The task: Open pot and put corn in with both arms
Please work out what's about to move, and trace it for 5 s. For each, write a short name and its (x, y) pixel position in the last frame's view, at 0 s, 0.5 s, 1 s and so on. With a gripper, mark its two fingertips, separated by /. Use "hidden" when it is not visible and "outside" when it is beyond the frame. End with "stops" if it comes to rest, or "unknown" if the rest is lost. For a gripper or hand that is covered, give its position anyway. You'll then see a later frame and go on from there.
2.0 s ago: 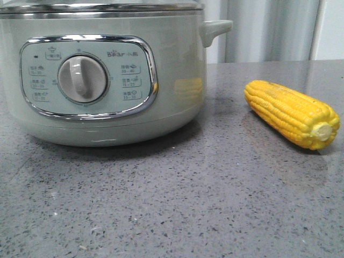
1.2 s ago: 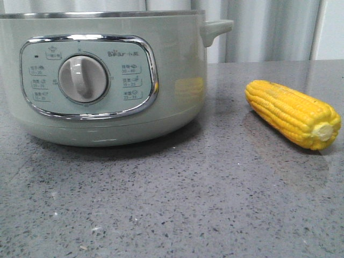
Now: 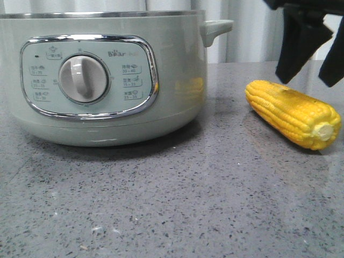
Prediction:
yellow corn cob: (292, 114) (291, 114) (292, 114) (292, 114) (292, 114) (292, 114) (300, 100) (309, 83) hidden (141, 3) hidden
right gripper: (283, 82)/(327, 86) (270, 109)/(315, 108) (278, 108)/(306, 105) (279, 108)/(306, 105) (279, 108)/(307, 105) (279, 108)/(307, 105) (290, 94)/(317, 91) (302, 76)/(330, 73) outside outside (107, 7)/(147, 12)

